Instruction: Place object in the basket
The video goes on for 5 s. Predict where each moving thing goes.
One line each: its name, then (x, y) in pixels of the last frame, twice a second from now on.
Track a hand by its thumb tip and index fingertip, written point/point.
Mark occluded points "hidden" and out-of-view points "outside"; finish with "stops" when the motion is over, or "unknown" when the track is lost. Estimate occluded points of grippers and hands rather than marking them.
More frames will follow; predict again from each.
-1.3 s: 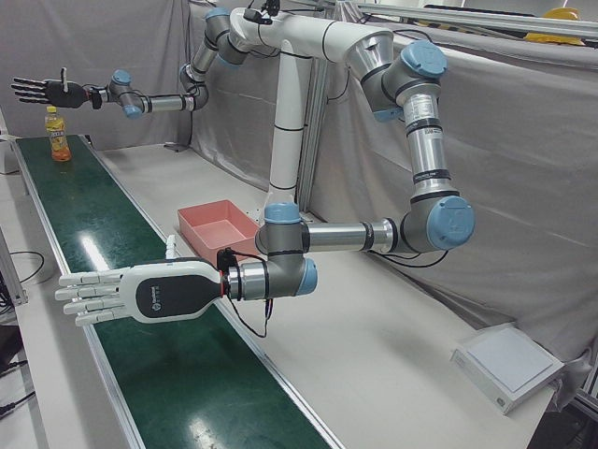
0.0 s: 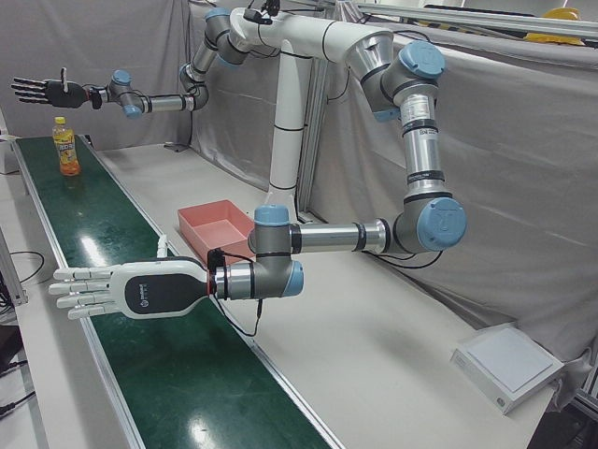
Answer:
yellow-capped tea bottle: (65, 148) (69, 152) (73, 158) (78, 166) (82, 172) (87, 179) (92, 186) (97, 194) (102, 202) (108, 212) (115, 223)
right robot hand: (163, 236)/(54, 274) (165, 232)/(55, 269) (167, 230)/(57, 266) (170, 232)/(62, 269) (170, 236)/(62, 273) (169, 238)/(63, 276) (169, 238)/(63, 274) (168, 237)/(63, 273) (166, 234)/(62, 267) (162, 228)/(61, 258) (159, 222)/(61, 251)

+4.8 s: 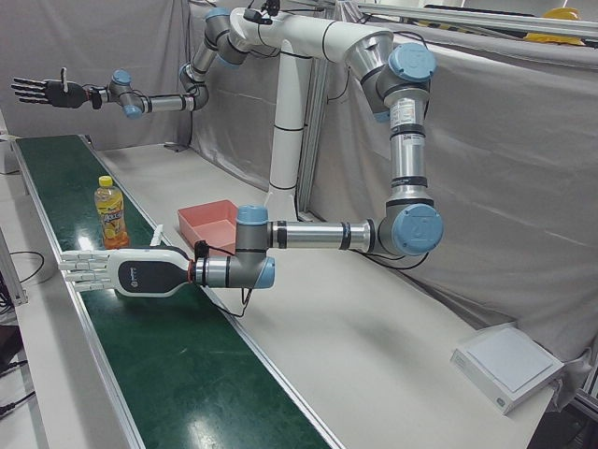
yellow-capped tea bottle: (112, 218) (119, 229) (126, 238) (136, 242) (146, 245) (163, 229) (181, 210) (199, 190) (211, 189) (214, 184) (223, 197)
right robot hand: (160, 225)/(62, 255) (159, 219)/(61, 245) (158, 215)/(68, 236) (157, 217)/(94, 228) (156, 219)/(120, 219) (171, 204)/(142, 203) (188, 187)/(162, 185) (205, 170)/(183, 168) (216, 170)/(197, 168) (220, 166)/(200, 163) (228, 162)/(193, 160)

